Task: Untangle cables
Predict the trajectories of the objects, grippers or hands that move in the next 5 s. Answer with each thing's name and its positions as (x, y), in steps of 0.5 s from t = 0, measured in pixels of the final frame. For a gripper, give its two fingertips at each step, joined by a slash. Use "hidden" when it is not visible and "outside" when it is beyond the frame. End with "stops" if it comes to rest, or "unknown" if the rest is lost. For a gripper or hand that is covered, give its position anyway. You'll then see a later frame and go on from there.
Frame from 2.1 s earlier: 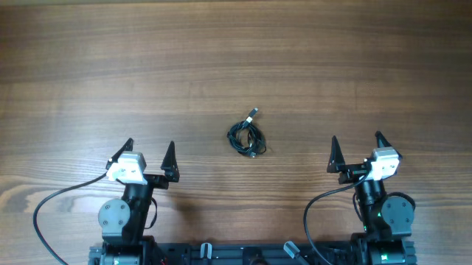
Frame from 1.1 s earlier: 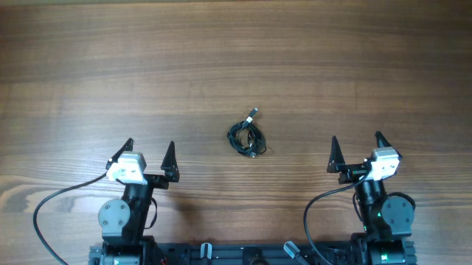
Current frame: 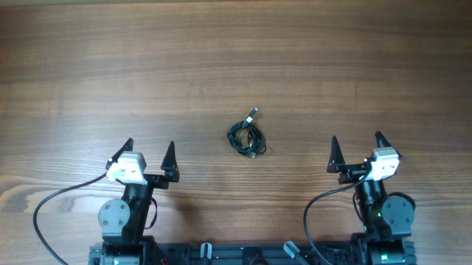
black tangled cable bundle: (247, 137) (247, 137) (247, 137) (247, 137) (247, 137) (247, 137) (238, 128) (228, 115) (234, 116) (245, 122) (251, 116)
robot's left gripper: (132, 140)/(171, 143) (133, 131)/(171, 138) (133, 116)/(169, 115) (220, 102)/(250, 105) (227, 124)/(248, 113) (225, 134)/(237, 126) (218, 136)/(219, 135) (207, 118)/(207, 118) (207, 110)/(208, 110) (233, 101)/(233, 101) (242, 104)/(242, 104)
robot's right gripper: (335, 137)/(376, 133) (335, 137)/(376, 133) (335, 137)/(376, 133) (335, 137)/(376, 133) (335, 137)/(376, 133) (335, 137)/(376, 133) (335, 137)/(376, 133) (335, 137)/(376, 133) (316, 148)/(324, 146) (297, 134)/(305, 136) (261, 126)/(262, 126)

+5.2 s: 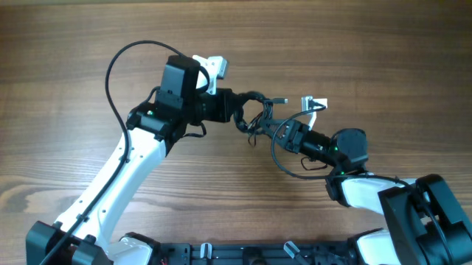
black tangled cable bundle: (254, 114) (251, 119) (241, 134) (237, 139) (237, 139) (233, 139) (228, 131) (230, 119) (240, 125) (246, 128) (252, 125)
robot's left gripper: (242, 100)/(242, 100) (210, 93)/(214, 85) (199, 120)/(219, 107) (213, 130)/(228, 125) (224, 130)/(231, 128) (227, 131)/(228, 131) (216, 109)/(217, 109) (230, 110)/(230, 110) (237, 115)/(237, 115) (233, 116)/(233, 116) (182, 105)/(189, 91)
robot's right gripper: (262, 121)/(262, 121) (260, 120)/(261, 120) (260, 118)/(265, 125) (282, 107)/(285, 117) (280, 114)/(284, 127) (279, 116)/(284, 129) (266, 133)/(273, 144) (251, 130)/(263, 133) (249, 134)/(259, 121) (255, 130)/(255, 130) (264, 129)/(264, 129)

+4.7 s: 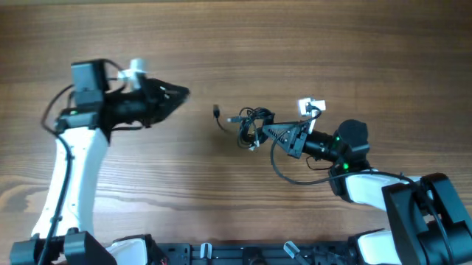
black tangled cable bundle: (251, 124) (253, 126) (255, 125) (256, 126) (255, 128) (253, 128) (252, 129) (252, 126) (257, 120) (262, 118) (267, 115)
robot's left gripper: (189, 97)/(191, 93) (211, 111)/(223, 104) (231, 111)/(243, 104) (255, 107)/(256, 106) (182, 70)/(183, 64) (237, 110)/(242, 107) (245, 116)/(245, 116) (197, 114)/(199, 114) (196, 123)/(226, 113) (236, 140)/(261, 122) (215, 138)/(238, 114)
robot's right gripper: (264, 128)/(265, 127) (264, 131)/(265, 131) (266, 130)/(266, 130) (266, 129)/(266, 130) (267, 132)/(267, 133) (267, 131)/(268, 131) (267, 132)/(268, 132) (268, 124)/(268, 124) (273, 121)/(273, 121) (279, 120)/(279, 120) (282, 117)/(282, 118)

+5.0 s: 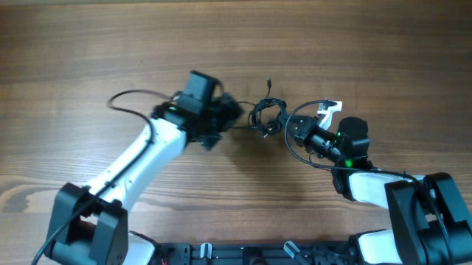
black tangled cable bundle: (267, 115) (265, 127) (262, 125) (260, 118) (255, 111) (236, 104) (233, 111) (234, 118) (232, 114) (229, 109) (221, 103)
robot's left gripper: (222, 136)/(245, 112) (251, 140)/(266, 126) (250, 133)/(252, 132) (236, 102)/(236, 102) (248, 101)/(249, 101) (226, 92)/(226, 92) (229, 119)/(229, 120) (224, 102)/(234, 108) (202, 101)/(225, 101) (217, 107)/(218, 107) (191, 94)/(191, 94)
robot's right gripper: (280, 118)/(281, 119) (271, 129)/(271, 130) (270, 129)/(271, 129) (323, 108)/(327, 104) (340, 63)/(347, 67) (304, 80)/(315, 76) (238, 119)/(244, 109) (247, 108)/(248, 107) (244, 104)/(245, 104) (240, 101)/(241, 100) (250, 95)/(253, 94)

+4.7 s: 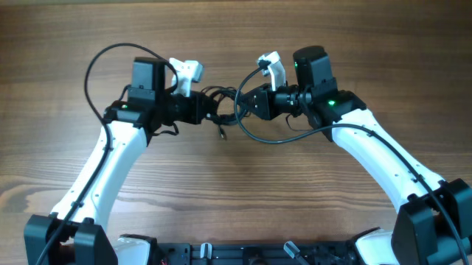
black tangled cable bundle: (225, 107) (218, 99) (220, 101) (222, 103) (219, 101) (220, 100) (231, 107) (225, 110) (228, 113) (233, 115) (223, 114)
robot's left gripper: (213, 103)/(213, 103) (201, 97)/(201, 97) (216, 102)/(217, 102) (217, 103)/(217, 103) (211, 100)/(211, 100) (205, 98)/(205, 98) (224, 104)/(224, 104) (213, 100)/(213, 100) (222, 103)/(223, 103) (224, 107)/(224, 107) (203, 100)/(203, 100)
robot's right gripper: (238, 101)/(242, 99) (237, 102)/(244, 96) (235, 102)/(243, 94) (244, 98)/(244, 98) (282, 104)/(282, 103) (269, 94)/(289, 87) (252, 107)/(252, 106) (300, 104)/(304, 105) (256, 105)/(269, 93) (254, 114)/(254, 114) (290, 100)/(302, 100)

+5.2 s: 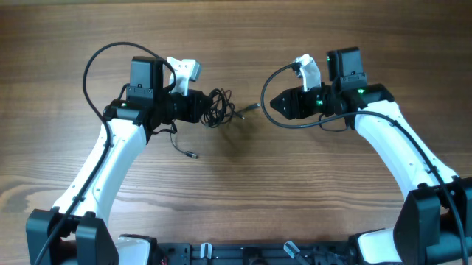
black tangled cable bundle: (216, 113) (215, 122) (215, 129) (215, 129) (212, 127) (213, 120) (219, 114) (223, 113) (233, 111) (231, 116) (229, 121)
robot's left gripper: (212, 102)/(212, 102) (224, 122)/(226, 121) (185, 117)/(205, 106) (193, 131)/(211, 126) (201, 133)/(201, 133) (202, 111)/(202, 111) (203, 111)/(203, 111) (203, 112)/(203, 112) (204, 110)/(204, 110) (223, 118)/(224, 118) (224, 116)/(224, 117)
robot's right gripper: (272, 104)/(286, 99) (276, 103)/(293, 97) (276, 103)/(295, 97) (276, 106)/(294, 100) (275, 107)/(293, 102) (259, 117)/(268, 107) (228, 122)/(232, 112) (240, 107)/(240, 107) (326, 82)/(333, 86) (254, 118)/(263, 100) (244, 130)/(251, 117)

